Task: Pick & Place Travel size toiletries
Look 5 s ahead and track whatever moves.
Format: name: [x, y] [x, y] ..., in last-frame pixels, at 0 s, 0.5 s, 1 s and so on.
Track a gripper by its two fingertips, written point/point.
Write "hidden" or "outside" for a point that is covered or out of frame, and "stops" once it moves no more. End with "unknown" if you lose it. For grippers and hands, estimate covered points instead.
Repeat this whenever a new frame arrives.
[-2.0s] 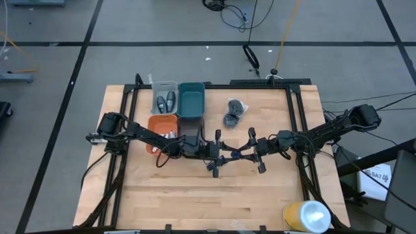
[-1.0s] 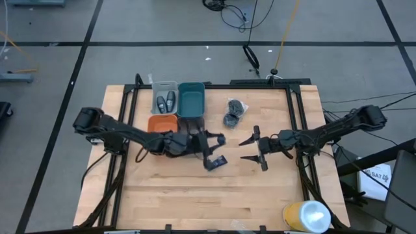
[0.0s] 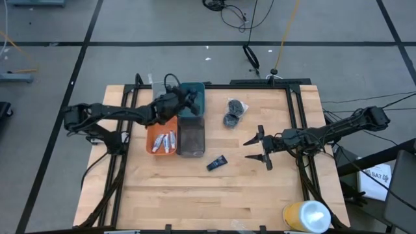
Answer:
dark blue tube: [195, 109] [193, 108] hidden [187, 108] stops
dark blue tube: [217, 163] [217, 163] [217, 163] [217, 163] [217, 163] [217, 163] [217, 163] [221, 161] [228, 150] [233, 147] [233, 149]
robot's left gripper: [194, 89]/[197, 91] [193, 91]/[196, 93] [191, 92]/[197, 94] [198, 94]/[206, 100] [200, 102]/[205, 113] [201, 116]/[205, 128] [201, 123]/[204, 134] [207, 128]/[210, 140] [209, 138]/[210, 151] [220, 140]/[220, 155] [229, 138]/[229, 152]
robot's right gripper: [245, 156]/[243, 145] [245, 156]/[243, 146] [245, 156]/[243, 146] [245, 156]/[243, 146] [227, 161]/[227, 151] [215, 171]/[214, 160] [218, 170]/[217, 161] [221, 165]/[220, 161] [230, 151]/[230, 148] [232, 149]/[232, 145] [234, 152]/[233, 148]

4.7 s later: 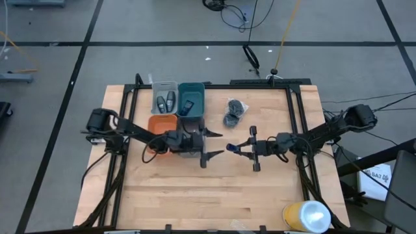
dark blue tube: [233, 149] [233, 149] [233, 149] [233, 149] [231, 147] [219, 135] [202, 117] [195, 106] [195, 106] [198, 108] [198, 108]
robot's left gripper: [223, 136]/[224, 151] [234, 140]/[235, 154] [236, 140]/[237, 155] [236, 144]/[237, 150] [236, 146]/[236, 150] [224, 131]/[225, 135] [203, 107]/[205, 110] [189, 91]/[192, 93] [189, 95]/[194, 97] [190, 95]/[195, 97] [209, 108]/[210, 114]
robot's right gripper: [233, 151]/[233, 147] [234, 152]/[233, 148] [234, 152]/[233, 148] [234, 152]/[233, 148] [233, 154]/[233, 147] [237, 155]/[237, 145] [242, 154]/[242, 145] stops

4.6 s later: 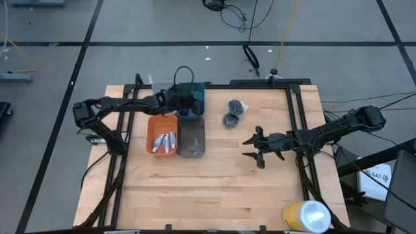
wrapped round gray item: [236, 109] [236, 109] [236, 109] [236, 109] [235, 109] [235, 110] [233, 110] [229, 115] [220, 123] [223, 127] [225, 131]
robot's left gripper: [193, 96]/[198, 99] [207, 114]/[208, 122] [183, 133]/[182, 140] [178, 137]/[176, 144] [178, 131]/[178, 139] [178, 132]/[178, 139] [178, 132]/[178, 140] [178, 133]/[178, 140] [182, 128]/[183, 134] [194, 126]/[195, 129] [219, 132]/[221, 136]
robot's right gripper: [241, 153]/[242, 145] [242, 154]/[242, 145] [242, 144]/[244, 135] [243, 130]/[247, 119] [234, 120]/[238, 109] [234, 117]/[238, 108] [235, 115]/[236, 113] [231, 115]/[231, 115] [223, 131]/[223, 131] [222, 137]/[222, 137] [223, 140]/[223, 140]

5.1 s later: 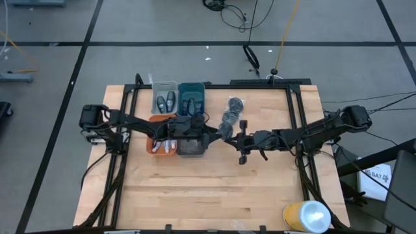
wrapped round gray item: [226, 131] [224, 137] [223, 143] [222, 148] [220, 146] [218, 144] [209, 143] [198, 143] [191, 143] stops
robot's left gripper: [219, 131]/[222, 136] [218, 131]/[222, 136] [219, 134]/[220, 144] [220, 137]/[219, 148] [221, 142]/[220, 150] [220, 147]/[220, 148] [197, 131]/[197, 131] [191, 135]/[192, 135] [189, 133]/[195, 138] [187, 124]/[195, 133] [191, 119]/[196, 131]
robot's right gripper: [224, 140]/[224, 140] [224, 139]/[224, 139] [225, 149]/[225, 149] [227, 155]/[227, 155] [226, 154]/[226, 154] [227, 155]/[226, 152] [235, 152]/[234, 140] [235, 143]/[236, 133] [235, 144]/[236, 134] [235, 141]/[237, 131] [229, 131]/[233, 120]

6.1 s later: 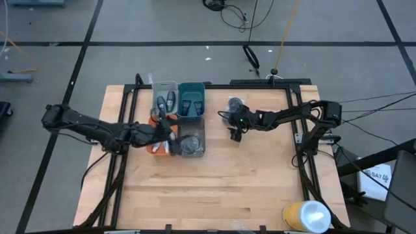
wrapped round gray item: [230, 118] [230, 118] [229, 117] [225, 121] [219, 127] [217, 134] [216, 140] [215, 147] [215, 147] [208, 146] [191, 142]
robot's left gripper: [186, 122]/[190, 134] [176, 118]/[180, 129] [176, 118]/[180, 129] [176, 118]/[180, 129] [179, 121]/[183, 132] [190, 128]/[193, 141] [206, 137]/[206, 150] [216, 139]/[216, 153] [217, 144]/[217, 146] [213, 143]/[213, 144] [191, 136]/[191, 136]
robot's right gripper: [227, 128]/[230, 118] [228, 125]/[229, 120] [228, 123]/[228, 123] [225, 124]/[225, 124] [223, 128]/[223, 128] [223, 144]/[223, 144] [223, 146]/[223, 146] [223, 147]/[223, 147] [223, 147]/[223, 147] [225, 148]/[224, 144] [227, 134]/[228, 127]

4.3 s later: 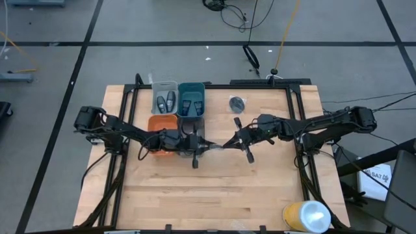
wrapped round gray item: [214, 147] [198, 144] [191, 142] stops
wrapped round gray item: [237, 105] [237, 105] [237, 105] [237, 105] [237, 105] [237, 105] [236, 105] [236, 105] [235, 106] [236, 109] [231, 112]
robot's left gripper: [217, 145]/[217, 146] [199, 138]/[199, 138] [189, 136]/[190, 137] [189, 136]/[190, 137] [191, 134]/[195, 143] [193, 129]/[195, 146] [187, 128]/[187, 146] [188, 126]/[189, 143] stops
robot's right gripper: [223, 147]/[223, 147] [227, 140]/[227, 133] [228, 128]/[230, 122] [228, 128]/[230, 122] [229, 130]/[231, 123] [229, 125]/[231, 120] [232, 106]/[237, 98] [231, 111]/[236, 102] [235, 118]/[239, 111] [237, 119]/[237, 118] [233, 115]/[233, 115]

